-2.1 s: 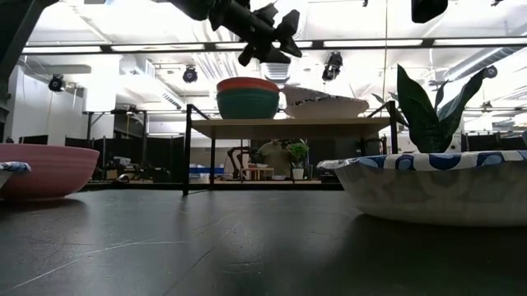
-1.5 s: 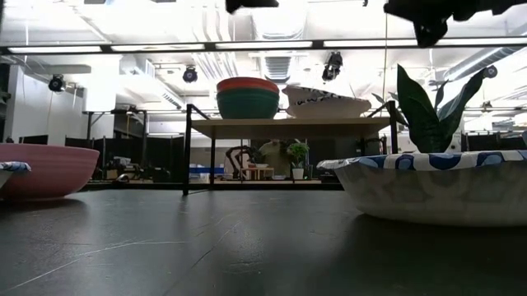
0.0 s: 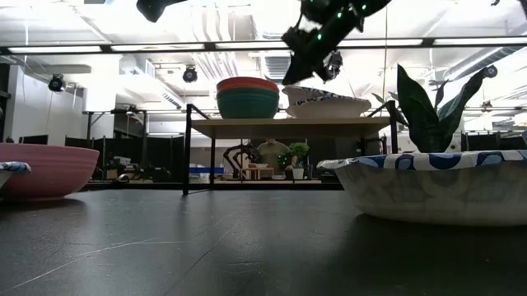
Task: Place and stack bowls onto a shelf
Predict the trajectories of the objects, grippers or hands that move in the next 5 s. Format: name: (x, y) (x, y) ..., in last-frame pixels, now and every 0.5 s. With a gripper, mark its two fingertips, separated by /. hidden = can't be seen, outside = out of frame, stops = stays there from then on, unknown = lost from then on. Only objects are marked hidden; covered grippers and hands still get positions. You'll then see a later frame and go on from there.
patterned paper bowl: (319, 99) (327, 103) stops
pink bowl: (43, 171) (43, 171) (43, 171) (43, 171) (43, 171) (56, 168) (87, 146) (172, 59) (236, 23) (244, 51) (243, 70)
left gripper: (189, 0)/(184, 1) (193, 7)/(190, 10) (167, 53)/(163, 62) (115, 115)/(108, 123) (95, 152)/(88, 154) (95, 157)/(90, 156) (104, 135)/(101, 131) (157, 38)/(159, 34) (224, 14)/(227, 10) (237, 45)/(239, 41) (238, 65)/(240, 61)
right gripper: (282, 82)/(286, 86) (287, 65)/(290, 68) (300, 31)/(304, 36) (322, 8)/(325, 14) (333, 13)/(337, 20) (338, 15)/(343, 22) (344, 14)/(348, 21) (351, 13)/(355, 20) (352, 19)/(357, 25) (353, 22)/(357, 28) (354, 24)/(358, 30)

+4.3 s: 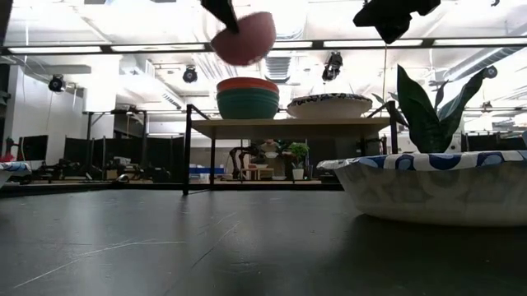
pink bowl: (245, 39) (242, 67) (245, 74) (248, 86) stops
left gripper: (236, 34)/(239, 30) (237, 62)/(240, 59) (239, 68)/(241, 65) (241, 65)/(243, 61) (243, 39)/(247, 35) (219, 47)/(223, 41) (194, 34)/(196, 23) (192, 34)/(193, 24) (190, 35)/(189, 25) stops
right gripper: (352, 21)/(357, 26) (354, 24)/(358, 30) (354, 24)/(358, 30) (354, 25)/(358, 30) (353, 27)/(357, 32) (350, 24)/(354, 30) (349, 42)/(354, 48) (370, 92)/(377, 97) (391, 143)/(400, 146) (405, 178)/(413, 181) (403, 172)/(407, 175)

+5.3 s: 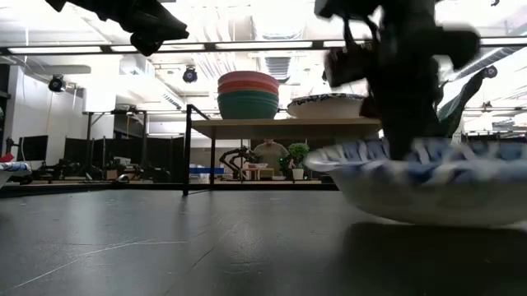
patterned paper bowl: (430, 181) (381, 122) (333, 63) (332, 77) (330, 91) (330, 99) stops
left gripper: (189, 35)/(187, 25) (189, 35)/(187, 25) (189, 35)/(187, 25) (189, 35)/(187, 25) (189, 35)/(187, 25) (189, 35)/(187, 25) (188, 36)/(187, 26) (180, 33)/(178, 25) (131, 21)/(126, 23) outside outside
right gripper: (398, 158)/(401, 161) (377, 105)/(379, 109) (356, 53)/(357, 56) (348, 65)/(351, 67) (341, 77)/(344, 78) (329, 79)/(335, 83) (325, 82)/(332, 85) (326, 75)/(332, 77) (331, 22)/(334, 26) (342, 2)/(345, 6) (345, 5)/(349, 10)

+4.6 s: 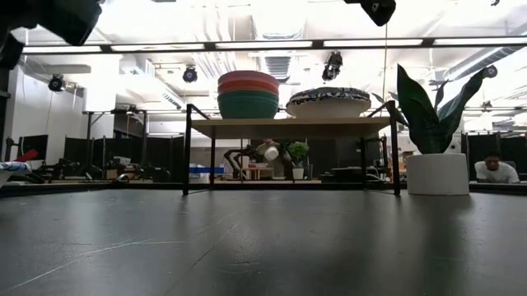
patterned paper bowl: (8, 173) (8, 173) (10, 175) (24, 134) (79, 81) (184, 54) (289, 27) (317, 41) (323, 57) (325, 68) (327, 78)
left gripper: outside outside outside outside outside outside (304, 12)/(307, 7) (314, 36)/(316, 31) (322, 46)/(322, 43) (326, 43)/(323, 43) (331, 41)/(323, 43)
right gripper: (343, 0)/(347, 3) (345, 7)/(349, 12) (347, 11)/(351, 17) (351, 9)/(354, 15) (353, 5)/(357, 12) outside outside outside outside outside outside

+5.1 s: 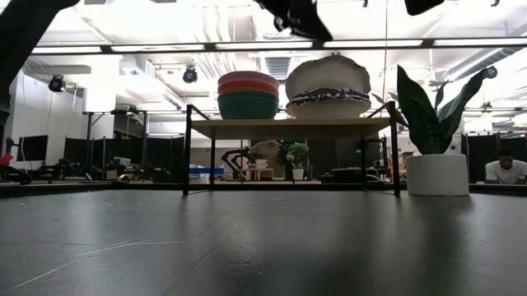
patterned paper bowl: (328, 81) (328, 88) (328, 93) stops
blue-gray bowl: hidden hidden hidden hidden hidden hidden hidden (522, 141) (470, 71) (311, 5) (275, 13)
left gripper: (332, 40)/(324, 43) (324, 70)/(320, 72) (325, 79)/(321, 81) outside outside outside outside outside outside outside outside
right gripper: outside outside outside outside outside (481, 79)/(501, 66) (509, 134)/(523, 107) (524, 145)/(525, 134) outside outside (301, 18)/(303, 22)

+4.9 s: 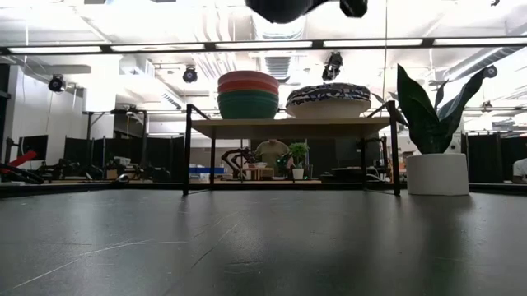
blue-gray bowl: (278, 7) (263, 39) (258, 65) (253, 83) (252, 85) (253, 84) (252, 84) (252, 84) (251, 79) stops
right gripper: (305, 10)/(306, 14) (287, 51)/(289, 56) (281, 62)/(285, 68) (276, 70)/(283, 76) (273, 71)/(280, 73) (273, 71)/(277, 73) (268, 63)/(273, 68) (261, 58)/(268, 65) (254, 67)/(260, 71) (250, 67)/(257, 72) (214, 53)/(225, 57)

